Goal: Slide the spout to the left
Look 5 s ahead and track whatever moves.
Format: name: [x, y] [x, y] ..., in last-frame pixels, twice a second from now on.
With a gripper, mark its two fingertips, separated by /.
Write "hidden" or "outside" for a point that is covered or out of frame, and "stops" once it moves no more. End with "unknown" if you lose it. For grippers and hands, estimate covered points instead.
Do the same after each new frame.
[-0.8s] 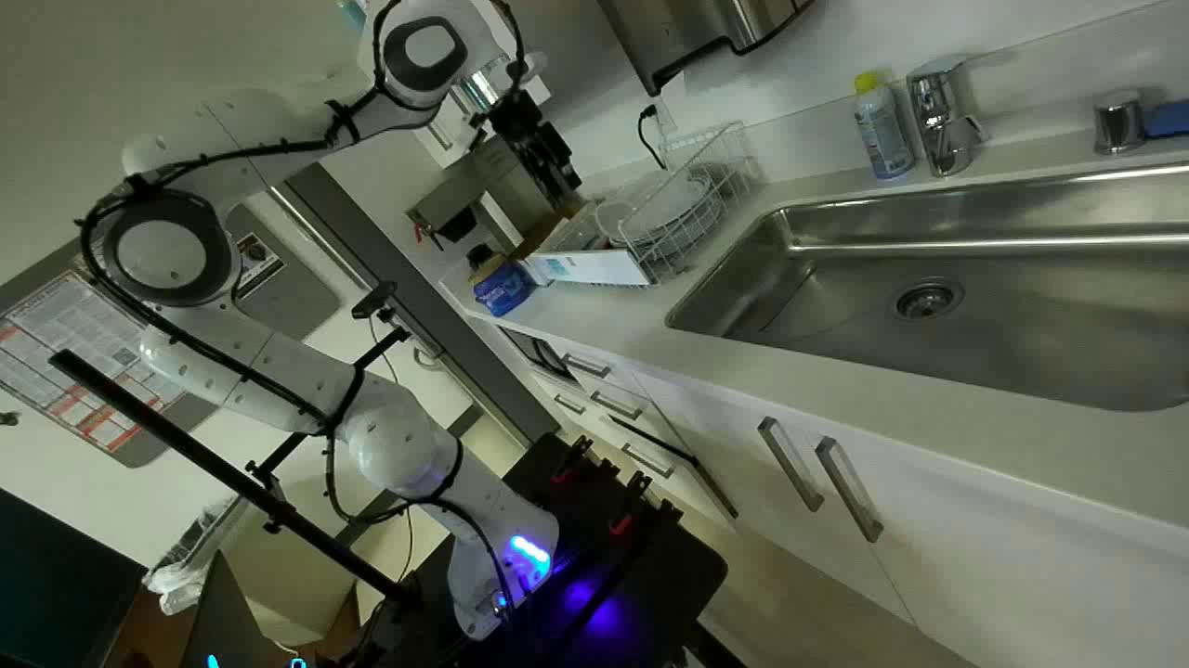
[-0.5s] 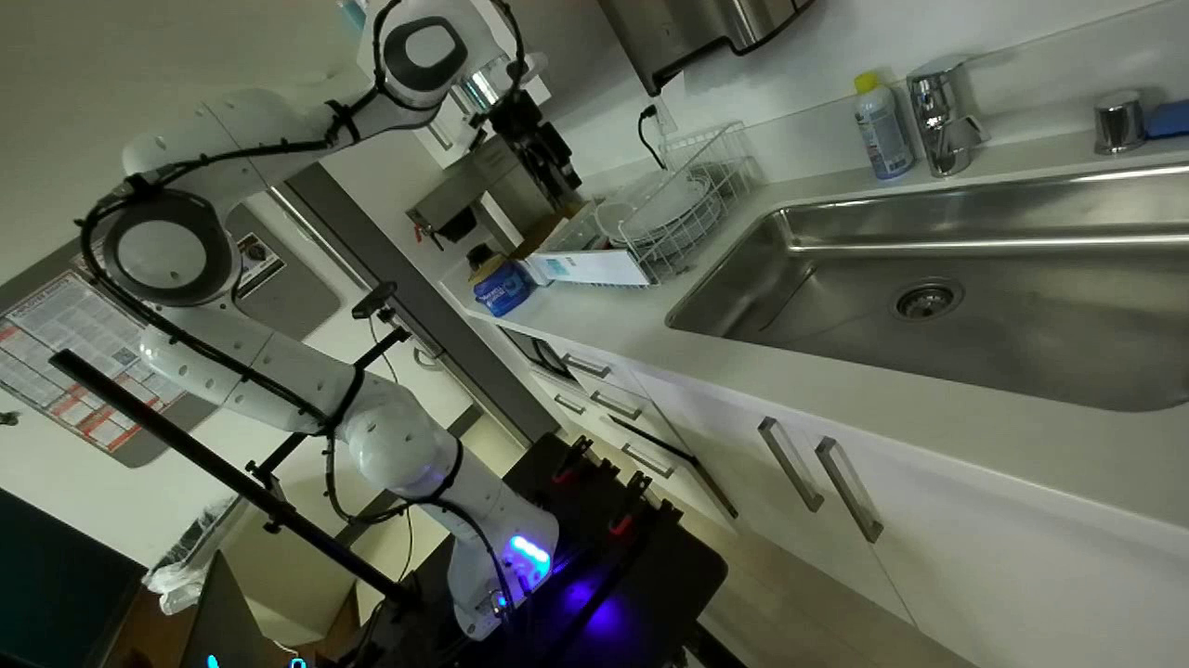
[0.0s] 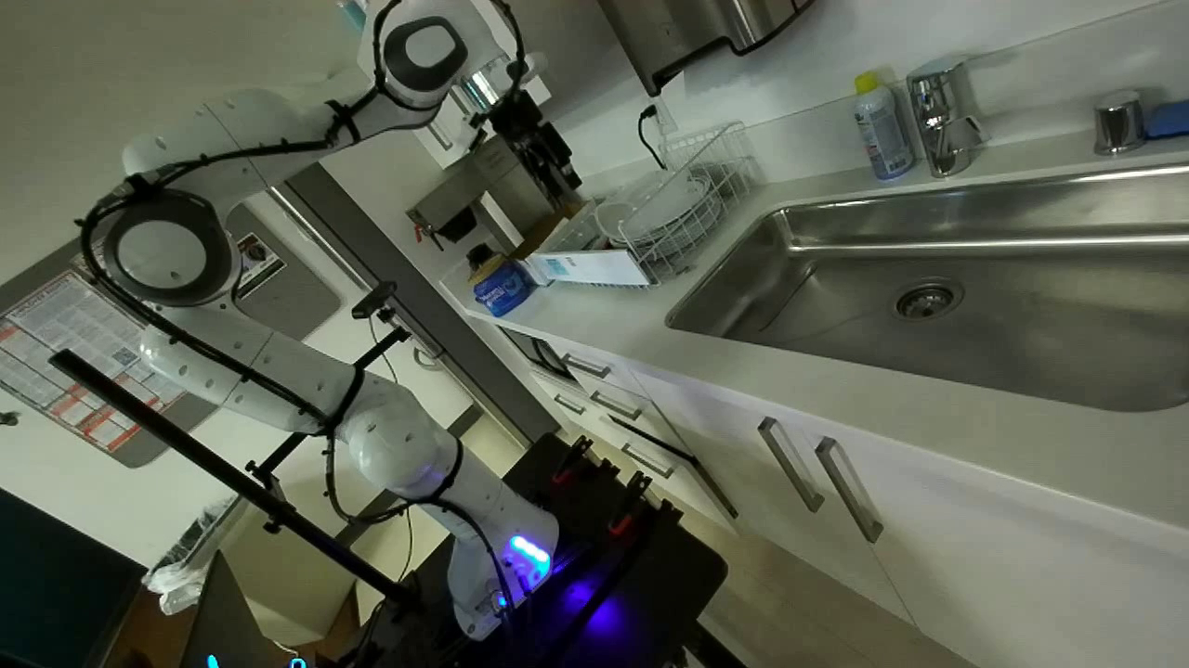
gripper: [578, 186]/[560, 195] [604, 151]/[587, 166] [690, 99]/[670, 120] [706, 91]/[690, 107] [811, 75]/[797, 73] [874, 63]/[857, 54] [917, 41]/[898, 37] [953, 79]/[935, 71] [983, 99]/[972, 93] [988, 107]/[988, 107] [988, 119]/[988, 118]

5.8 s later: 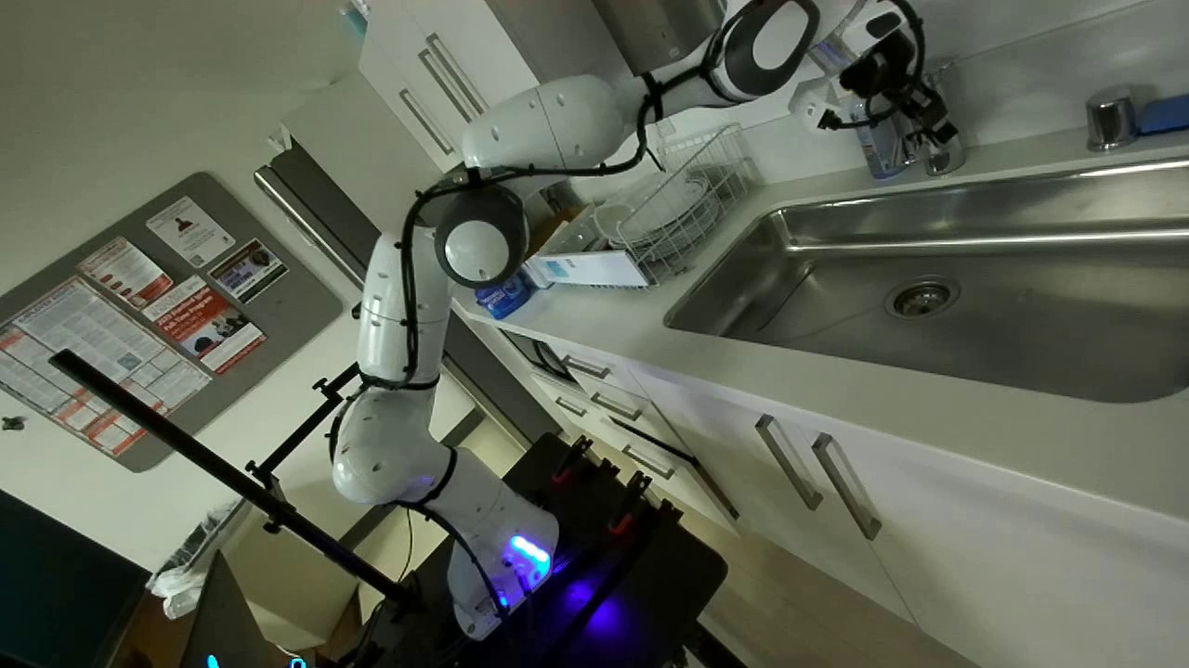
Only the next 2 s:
chrome faucet spout: [923, 143] [891, 151] [869, 153] [858, 154] [854, 154]
gripper: [952, 135]/[951, 134] [903, 152]/[902, 152] [863, 162]/[862, 161] [833, 164]/[832, 164] [845, 140]/[844, 140]

